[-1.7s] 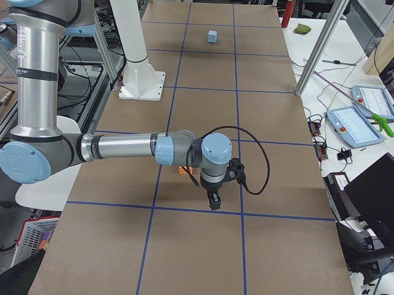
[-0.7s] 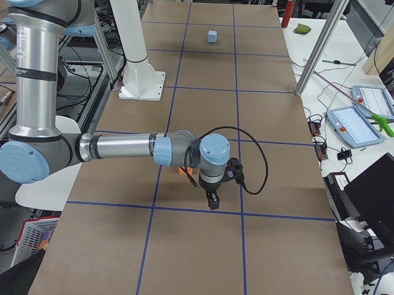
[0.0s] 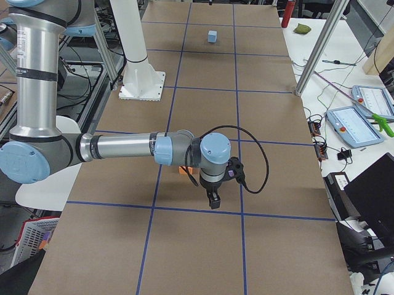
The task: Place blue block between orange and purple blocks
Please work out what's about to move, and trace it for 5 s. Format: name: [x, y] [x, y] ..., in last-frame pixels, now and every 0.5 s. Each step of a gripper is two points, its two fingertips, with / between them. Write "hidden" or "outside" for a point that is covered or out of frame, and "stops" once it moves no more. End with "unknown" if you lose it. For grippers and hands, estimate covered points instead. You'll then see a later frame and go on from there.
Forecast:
light blue block: [212, 37] [212, 37] [212, 37] [212, 37] [212, 37] [212, 37] [213, 41] [214, 45] [215, 50] [212, 70] [209, 91]
robot's left gripper: [211, 1]/[209, 5] [214, 18]/[211, 23] [212, 26]/[208, 32] [212, 28]/[209, 34] [213, 31]/[210, 37] [213, 34]/[210, 40] [212, 35]/[210, 41] [212, 37]/[211, 40] [215, 51]/[215, 55] [213, 82]/[213, 87] [205, 103]/[205, 109]
robot's right gripper: [206, 183]/[212, 204] [209, 182]/[217, 203] [210, 182]/[218, 202] [210, 182]/[218, 202] [210, 182]/[218, 202] [210, 181]/[219, 202] [210, 181]/[219, 201] [210, 180]/[219, 200] [211, 179]/[220, 199] [209, 179]/[218, 199] [208, 178]/[217, 198]

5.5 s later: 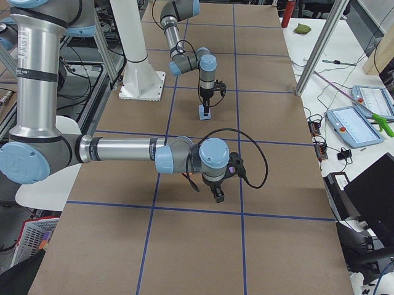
robot's left gripper: [205, 109]/[205, 116] [206, 104]/[208, 113] [209, 78]/[211, 86] [215, 50]/[217, 55] [217, 45]/[219, 51] stops
robot's right gripper: [209, 176]/[217, 196] [211, 174]/[219, 195] [217, 158]/[221, 178] [220, 130]/[219, 147] [212, 108]/[211, 122] [206, 104]/[205, 116] [205, 105]/[205, 117] [203, 106]/[204, 118] [202, 109]/[205, 120] [204, 110]/[206, 120] [206, 109]/[208, 117]

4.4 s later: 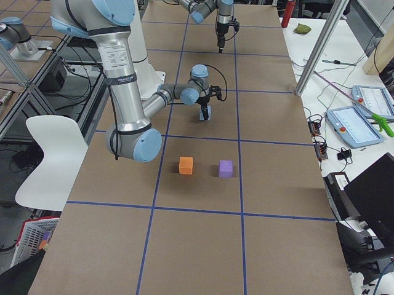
light blue block: [205, 112] [206, 112] [207, 114] [205, 143] [204, 162] [206, 164] [208, 167] stops
robot's right gripper: [203, 110]/[206, 120] [206, 110]/[207, 117] [207, 111]/[208, 118] [203, 135]/[203, 144] [205, 162]/[204, 172] [207, 164]/[207, 175] [210, 164]/[210, 175] [208, 164]/[208, 174] [206, 164]/[207, 174] [206, 165]/[207, 175] [207, 159]/[208, 175]

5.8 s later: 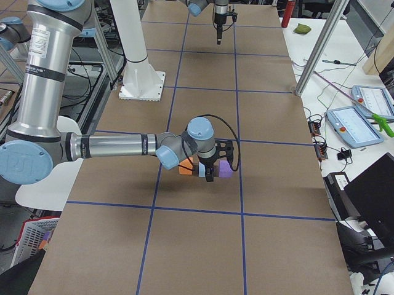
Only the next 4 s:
robot's left gripper: [217, 39]/[218, 45] [226, 18]/[224, 23] outside/[225, 5] outside/[224, 2] outside/[223, 0] outside stops
robot's right gripper: [212, 161]/[212, 179] [223, 164]/[224, 183] [224, 167]/[226, 188] [226, 164]/[229, 184] [226, 164]/[228, 184] [228, 162]/[231, 181] stops

